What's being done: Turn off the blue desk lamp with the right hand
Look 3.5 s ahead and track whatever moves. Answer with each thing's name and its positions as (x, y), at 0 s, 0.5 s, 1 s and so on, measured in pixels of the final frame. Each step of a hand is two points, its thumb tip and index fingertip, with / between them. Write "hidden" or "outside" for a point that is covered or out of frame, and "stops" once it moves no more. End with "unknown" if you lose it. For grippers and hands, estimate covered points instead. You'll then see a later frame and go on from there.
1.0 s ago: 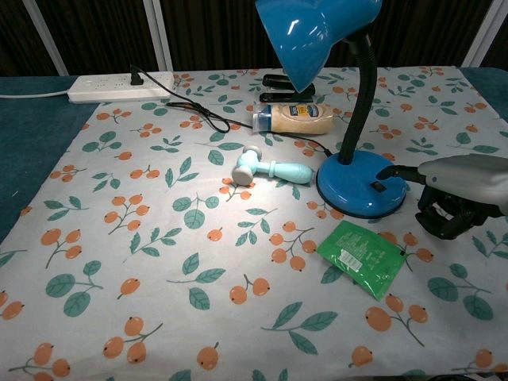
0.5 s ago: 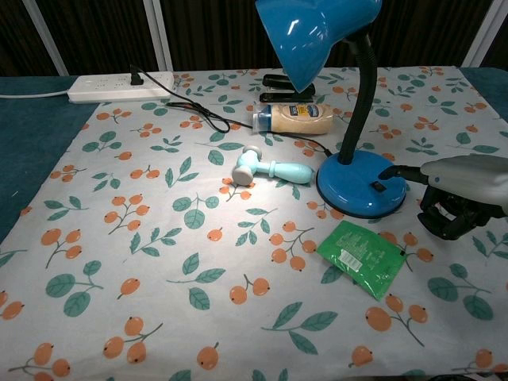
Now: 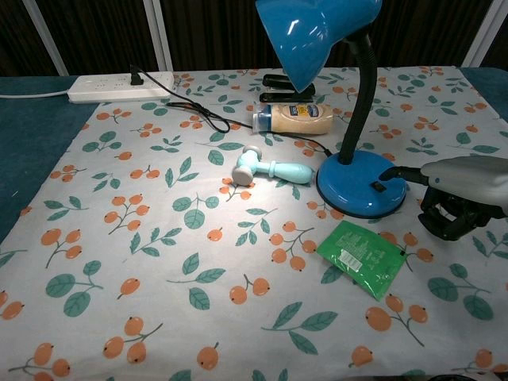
right robot hand: (420, 216)/(380, 178) (422, 220)/(383, 183) (418, 220)/(376, 185) (415, 221)/(374, 185) (415, 222)/(375, 185) (416, 220)/(375, 185) (433, 194)/(395, 145) (460, 162)/(425, 87)

